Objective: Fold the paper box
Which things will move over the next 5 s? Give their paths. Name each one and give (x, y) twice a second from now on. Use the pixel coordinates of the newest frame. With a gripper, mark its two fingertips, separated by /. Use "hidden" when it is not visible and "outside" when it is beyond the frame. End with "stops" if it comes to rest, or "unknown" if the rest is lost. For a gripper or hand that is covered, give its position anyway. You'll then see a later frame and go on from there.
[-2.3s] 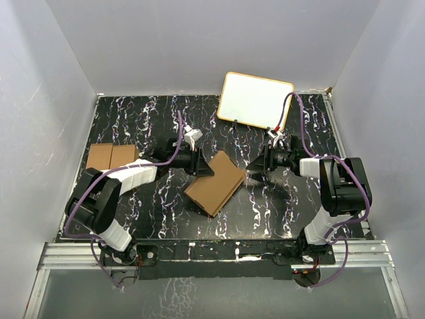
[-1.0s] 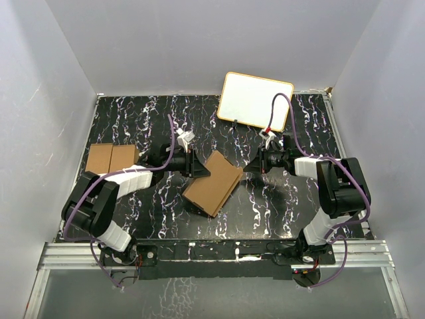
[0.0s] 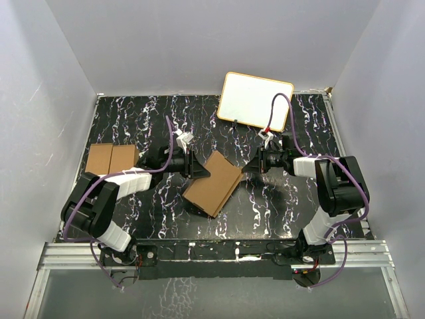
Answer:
robot's left gripper: (208, 173)/(211, 174) (206, 174)/(209, 175) (205, 176)/(208, 177) (203, 178)/(205, 179) stops
robot's right gripper: (242, 169)/(243, 169) (243, 171)/(243, 170) (242, 171)/(242, 171) (241, 172)/(241, 171) (240, 172)/(240, 172) (239, 173)/(240, 172) (237, 173)/(238, 172) stops

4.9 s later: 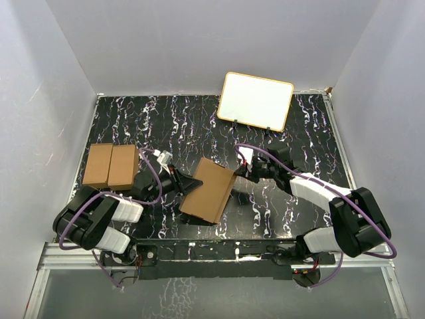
brown cardboard box: (208, 191) (209, 190) (209, 188) (209, 186) (209, 184) (208, 183) (205, 183) (205, 182) (205, 179) stops
robot's left gripper: (200, 179)/(202, 180) (202, 178)/(204, 180) (203, 176)/(205, 178) (204, 174)/(206, 176) (203, 172)/(206, 174) (203, 170)/(206, 173) (202, 170)/(205, 172) (201, 170)/(205, 171) (201, 165)/(205, 166) (207, 162)/(212, 164) (204, 165)/(208, 167)
robot's right gripper: (235, 174)/(235, 173) (236, 174)/(236, 173) (237, 172)/(237, 172) (238, 173)/(238, 172) (238, 171)/(238, 170) (237, 174)/(237, 173) (235, 177)/(235, 176) (238, 175)/(240, 172) (239, 178)/(240, 176) (241, 175)/(243, 173) (244, 170)/(247, 166)

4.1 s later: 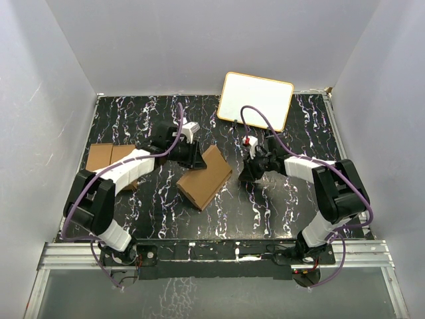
brown cardboard box: (205, 177) (206, 177) (207, 177) (208, 180) (207, 190) (207, 188) stops
robot's left gripper: (201, 165)/(206, 166) (208, 162)/(213, 164) (204, 166)/(207, 167) (206, 169)/(207, 169) (207, 175)/(208, 175) (205, 175)/(207, 175) (203, 173)/(204, 171) stops
robot's right gripper: (239, 178)/(241, 176) (242, 175)/(244, 173) (247, 169)/(251, 162) (254, 177)/(256, 164) (255, 184)/(256, 176) (248, 182)/(251, 175) (241, 183)/(244, 180) (237, 182)/(240, 180) (237, 181)/(238, 180) stops

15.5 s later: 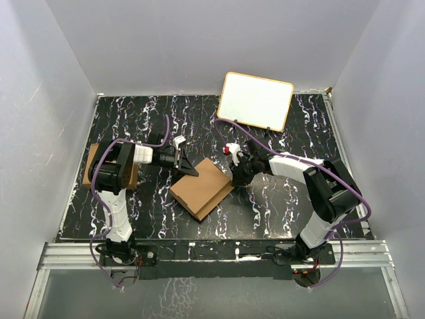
brown cardboard box: (202, 189) (203, 188) (204, 188) (205, 187) (205, 187) (205, 187) (207, 187) (209, 188) (209, 188) (211, 190) (217, 194)
robot's left gripper: (197, 178)/(198, 175) (198, 177)/(200, 175) (199, 177)/(202, 175) (200, 176)/(203, 174) (200, 175)/(203, 174) (201, 174)/(205, 174) (205, 174)/(209, 175) (209, 175)/(213, 178) (208, 176)/(212, 179) (212, 180)/(217, 183) (218, 183)/(224, 187)
robot's right gripper: (233, 184)/(234, 184) (234, 184)/(234, 184) (235, 185)/(235, 184) (235, 185)/(236, 184) (241, 182)/(244, 178) (243, 180)/(244, 178) (243, 179)/(245, 177) (244, 177)/(246, 175) (245, 177)/(247, 175) (245, 176)/(247, 174) (249, 173)/(251, 171)

